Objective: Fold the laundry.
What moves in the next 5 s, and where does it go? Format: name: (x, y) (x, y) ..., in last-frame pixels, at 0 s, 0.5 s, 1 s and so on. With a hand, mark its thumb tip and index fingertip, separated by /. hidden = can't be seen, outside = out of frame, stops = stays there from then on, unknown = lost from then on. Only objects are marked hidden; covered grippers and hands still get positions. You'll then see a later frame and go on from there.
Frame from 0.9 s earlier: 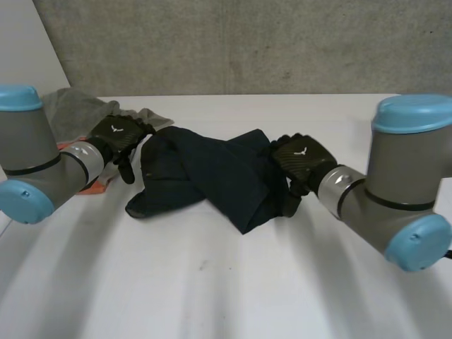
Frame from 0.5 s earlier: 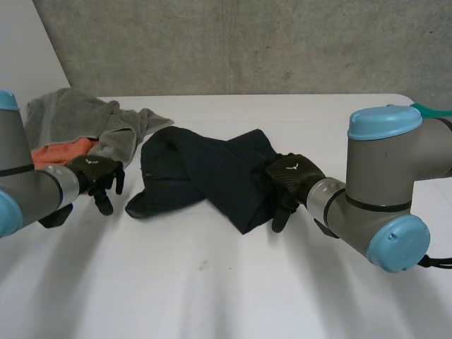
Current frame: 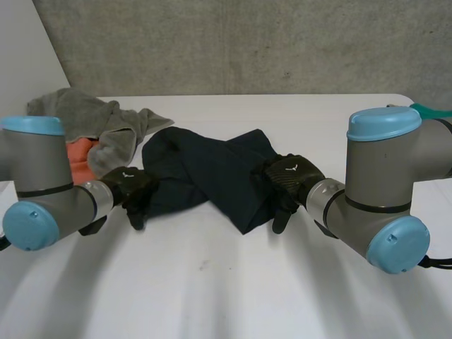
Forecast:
dark navy shorts: (212, 174) (195, 169) (192, 168) (192, 168) (194, 167) (194, 169) (215, 179) (220, 182) (225, 172) (231, 159) (234, 149)
left robot hand: (138, 227)/(155, 186) (100, 57)/(104, 33) (137, 98)/(144, 58) (107, 162)/(118, 128) (105, 157)/(113, 137) (241, 141)/(261, 127) (193, 137)/(220, 88) (153, 185)/(173, 141) (145, 194)/(163, 162) (143, 191)/(159, 168) (142, 180)/(157, 163)
right robot hand: (278, 230)/(255, 177) (285, 217)/(261, 158) (309, 189)/(290, 130) (307, 200)/(285, 144) (307, 202)/(286, 146) (336, 173)/(320, 115) (328, 175)/(309, 116) (294, 195)/(277, 151) (294, 199)/(278, 163) (305, 199)/(287, 168) (311, 189)/(295, 162)

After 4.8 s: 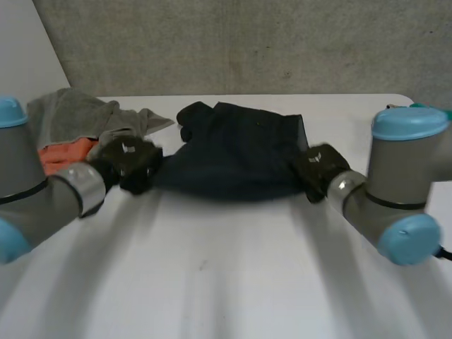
dark navy shorts: (234, 152) (234, 145) (233, 139) (232, 132) (225, 65) (216, 191) (220, 209) (220, 208) (217, 204) (216, 202) (215, 200)
left robot hand: (141, 189)/(157, 172) (142, 167)/(157, 150) (144, 144)/(157, 129) (145, 121)/(157, 107) outside (141, 88)/(148, 71) (136, 119)/(146, 65) (121, 236)/(142, 204) (126, 298)/(152, 256) (120, 286)/(141, 254) (115, 276)/(133, 250)
right robot hand: (311, 198)/(293, 171) (311, 174)/(297, 150) (312, 150)/(301, 129) (313, 126)/(304, 107) outside (298, 124)/(294, 100) (295, 140)/(285, 82) (320, 244)/(294, 205) (301, 272)/(274, 231) (295, 270)/(275, 225) (294, 264)/(277, 220)

